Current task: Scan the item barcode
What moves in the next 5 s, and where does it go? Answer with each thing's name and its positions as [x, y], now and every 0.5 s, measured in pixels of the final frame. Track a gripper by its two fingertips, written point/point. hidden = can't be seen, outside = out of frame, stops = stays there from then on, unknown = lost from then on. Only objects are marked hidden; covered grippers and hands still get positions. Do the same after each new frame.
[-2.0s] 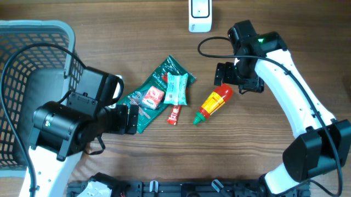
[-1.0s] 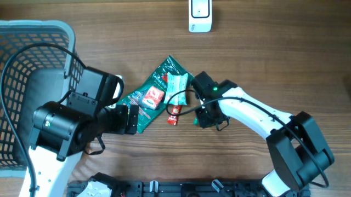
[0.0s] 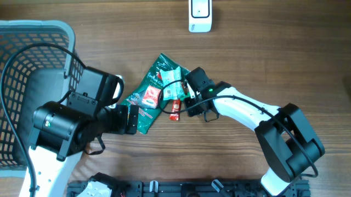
red sauce bottle with green cap: [209, 97] [209, 97] [209, 97] [209, 97] [209, 97] [209, 97] [209, 97] [200, 80] [191, 62] [182, 45] [186, 48]
light teal wipes packet: [172, 84] [172, 84] [172, 84] [172, 84] [172, 84] [172, 84] [172, 84] [171, 82] [169, 79] stops
robot's right gripper: [191, 108]/[192, 108] [184, 99]/[201, 84] [214, 84]/[227, 62] [219, 72]/[224, 43] [221, 104]/[217, 80] [218, 109]/[215, 87] [218, 107]/[215, 89] [217, 104]/[217, 91] [213, 102]/[216, 90] [183, 62]/[186, 47] [184, 65]/[190, 60]

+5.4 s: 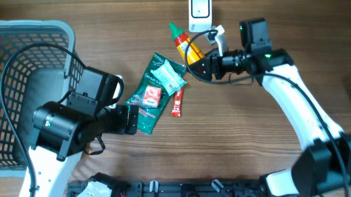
red sauce bottle with green cap: [189, 50] [201, 46] [208, 24] [211, 12] [211, 7] [236, 8] [312, 27] hidden hidden hidden [348, 76]
robot's right gripper: [188, 69]/[196, 63] [201, 73]/[212, 64] [212, 38]/[226, 26] [214, 19]/[226, 6] [211, 15]/[220, 3] [219, 12]/outside [313, 37]/[331, 32] [341, 67]/outside [339, 41]/outside [222, 26]/[247, 27] [171, 66]/[186, 58]

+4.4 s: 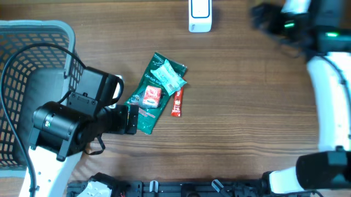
light teal wipes packet: [168, 77] [168, 77] [168, 77] [169, 77] [168, 78] [168, 79] [179, 80] [192, 80] [206, 80] [203, 80] [199, 63]
robot's right gripper: [242, 16]/[267, 21] [171, 65]/[187, 57] [162, 69]/[175, 62] [159, 73]/[170, 67] [160, 69]/[171, 64] [163, 74]/[171, 70] [166, 73]/[167, 72] [194, 52]/[195, 52] [208, 72]/[209, 72] [211, 92]/[212, 91] [197, 56]/[198, 55]

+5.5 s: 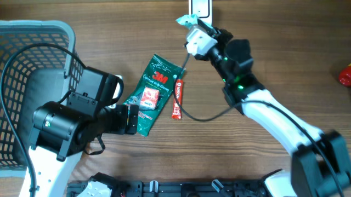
light teal wipes packet: [193, 23] [206, 3] hidden hidden [320, 65] [325, 70] [329, 74] stops
robot's right gripper: [196, 23]/[197, 21] outside outside outside [316, 17]/[318, 16] [324, 60]/[349, 66] [314, 33]/[340, 47] [322, 21]/[349, 37] [274, 39]/[295, 57] [185, 70]/[206, 72] [147, 98]/[156, 99]

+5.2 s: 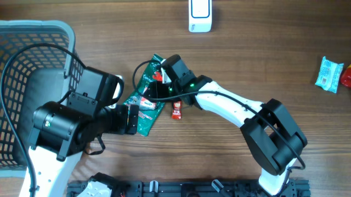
small red and white tissue pack: [149, 99] [150, 98] [150, 98] [149, 98] [153, 93] [180, 88] [206, 104] [205, 101] [203, 98] [203, 71] [204, 43]
robot's right gripper: [144, 95]/[157, 95] [151, 89]/[163, 75] [147, 89]/[155, 75] [147, 97]/[154, 85] [154, 87]/[154, 87] [188, 77]/[188, 77] [217, 103]/[217, 104] [215, 101]/[216, 102] [213, 98]/[214, 98] [217, 95]/[218, 95] [216, 31]/[216, 32]

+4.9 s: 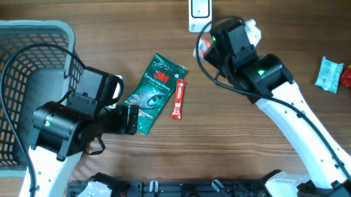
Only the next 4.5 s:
small red and white tissue pack: [203, 49] [207, 19] [201, 4] [197, 3] hidden [329, 50] stops
robot's right gripper: [217, 45]/[217, 46] outside outside outside [327, 3]/[328, 3] [337, 38]/[346, 47] [275, 22]/[295, 39] [178, 87]/[197, 90] [173, 100]/[184, 100] [186, 100]/[186, 100]

